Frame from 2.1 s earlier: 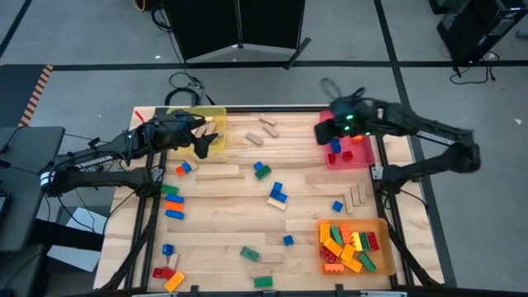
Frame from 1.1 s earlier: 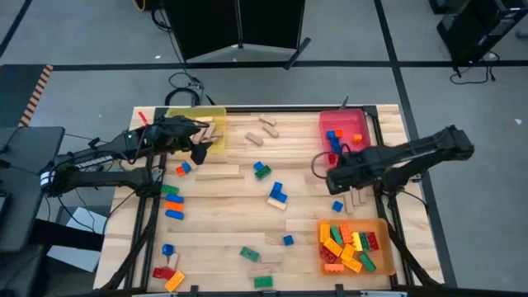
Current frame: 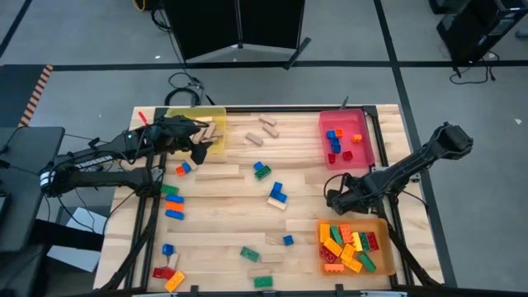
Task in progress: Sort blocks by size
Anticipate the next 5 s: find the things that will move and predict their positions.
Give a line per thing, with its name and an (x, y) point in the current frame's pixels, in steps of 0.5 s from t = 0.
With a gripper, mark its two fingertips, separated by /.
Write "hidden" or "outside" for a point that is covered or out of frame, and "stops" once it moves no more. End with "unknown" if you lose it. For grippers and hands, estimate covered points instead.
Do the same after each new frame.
small blue cube brick: hidden (288, 172) (271, 158) stops
robot's left gripper: (201, 130)/(213, 143) (202, 129)/(213, 143) (201, 128)/(213, 142) (203, 122)/(215, 135) (205, 117)/(219, 130) (205, 116)/(219, 127) (218, 109)/(231, 116) (232, 101)/(241, 103) (243, 109)/(250, 110) (249, 109)/(254, 110) (250, 108)/(252, 109)
robot's right gripper: (343, 209)/(354, 211) (339, 208)/(350, 210) (340, 207)/(346, 208) (341, 185)/(347, 185) (341, 146)/(346, 146) (302, 127)/(306, 125) (262, 123)/(264, 118) (255, 124)/(256, 119) stops

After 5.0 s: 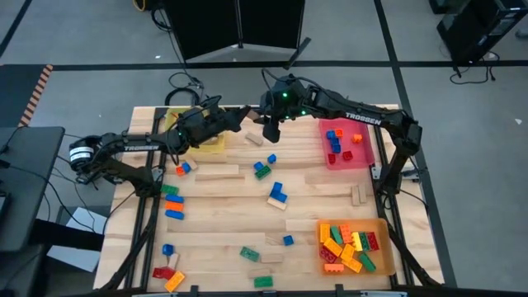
wooden block: (253, 115) (251, 113) hidden hidden hidden hidden (204, 119) stops
robot's left gripper: (250, 108)/(252, 109) (249, 106)/(250, 106) (248, 105)/(249, 105) (221, 114)/(224, 114) (193, 125)/(196, 125) (186, 128)/(189, 128) (183, 131)/(189, 132) (180, 119)/(187, 122) (190, 111)/(197, 114) (189, 143)/(196, 146) (187, 190)/(195, 193)
robot's right gripper: (254, 122)/(255, 116) (251, 122)/(253, 114) (251, 118)/(254, 107) (268, 126)/(273, 114) (273, 140)/(281, 131) (260, 134)/(269, 127) (259, 140)/(267, 133) (258, 141)/(266, 134) (263, 154)/(272, 149) (270, 176)/(279, 169) (292, 209)/(300, 198)

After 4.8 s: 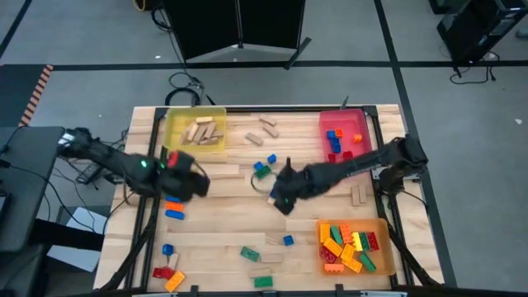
long yellow brick: (174, 281) (174, 281) (174, 281) (174, 281) (174, 281) (174, 281) (173, 281) hidden hidden (249, 186) (263, 174)
robot's left gripper: (197, 172)/(204, 176) (179, 216)/(186, 220) (188, 229)/(194, 233) (182, 224)/(194, 234) (176, 236)/(190, 247) (177, 266)/(188, 281) (172, 274)/(180, 287) (181, 261)/(186, 267) (219, 203)/(224, 209) (256, 183)/(257, 191) (267, 174)/(265, 181)
robot's right gripper: (285, 194)/(293, 185) (299, 220)/(307, 210) (291, 238)/(296, 226) (286, 242)/(290, 231) (284, 242)/(288, 230) (284, 241)/(288, 230) (284, 241)/(287, 230) (283, 241)/(287, 230) (274, 235)/(278, 224) (255, 208)/(258, 196) (258, 187)/(262, 174)

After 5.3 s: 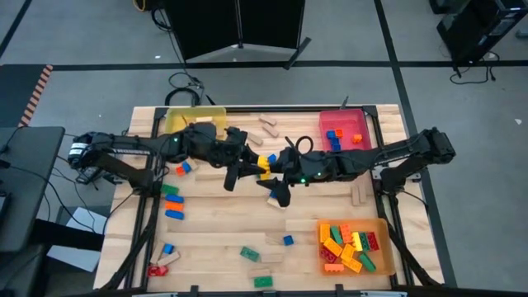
long yellow brick: (264, 167) (263, 163) (263, 161) (264, 161) (265, 161) (285, 170) (321, 200) (338, 228) (340, 243) hidden hidden
robot's left gripper: (267, 167)/(266, 174) (267, 164)/(266, 171) (267, 165)/(266, 172) (267, 164)/(266, 171) (268, 160)/(267, 169) (268, 149)/(268, 158) (267, 145)/(268, 155) (258, 161)/(261, 170) (227, 193)/(231, 202) (188, 217)/(194, 226) (188, 215)/(194, 223)
robot's right gripper: (257, 179)/(261, 167) (256, 172)/(260, 163) (255, 167)/(259, 159) (256, 169)/(259, 161) (257, 170)/(259, 163) (272, 179)/(275, 173) (323, 209)/(328, 203) (343, 246)/(349, 241) (346, 249)/(353, 242) (343, 246)/(350, 238) (336, 239)/(342, 232)

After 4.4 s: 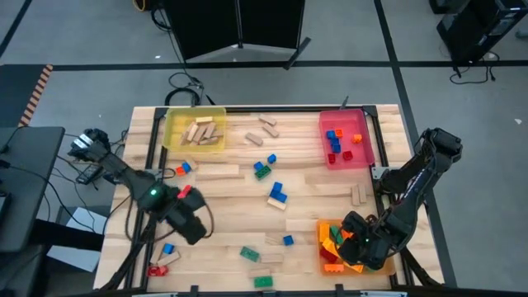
long blue brick: hidden hidden hidden hidden hidden (174, 214) hidden (243, 200) (268, 198) (275, 197) (280, 193)
robot's left gripper: (194, 215)/(199, 223) (186, 217)/(192, 226) (180, 202)/(187, 210) (179, 206)/(178, 217) (181, 210)/(177, 219) (181, 212)/(179, 217) (206, 212)/(206, 217) (247, 192)/(248, 198) (273, 192)/(273, 198) (281, 191)/(282, 199) (284, 188)/(286, 195)
robot's right gripper: (344, 247)/(351, 239) (338, 241)/(344, 234) (331, 239)/(337, 231) (330, 239)/(336, 231) (330, 239)/(336, 231) (330, 238)/(336, 231) (331, 237)/(337, 230) (308, 201)/(312, 192) (282, 212)/(284, 198) (273, 212)/(273, 196) (272, 202)/(272, 196)

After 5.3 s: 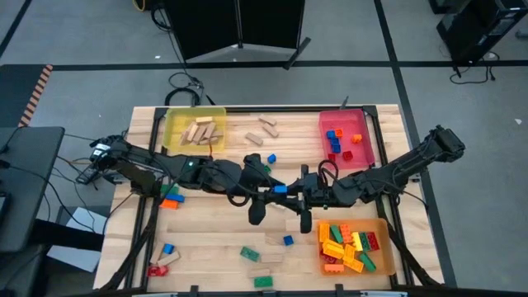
long blue brick: (280, 191) (312, 202) (346, 229) (348, 243) hidden hidden (349, 245) stops
robot's left gripper: (285, 181)/(286, 191) (277, 175)/(279, 187) (274, 177)/(276, 189) (266, 190)/(267, 202) (247, 197)/(248, 208) (223, 198)/(222, 207) (219, 201)/(217, 211) stops
robot's right gripper: (273, 201)/(273, 195) (308, 208)/(309, 203) (347, 239)/(351, 234) (351, 249)/(356, 243) (331, 252)/(334, 246) (286, 242)/(286, 238) (272, 254)/(272, 253) (267, 253)/(268, 251) (267, 253)/(270, 244) (273, 260)/(273, 243) (272, 265)/(273, 249)

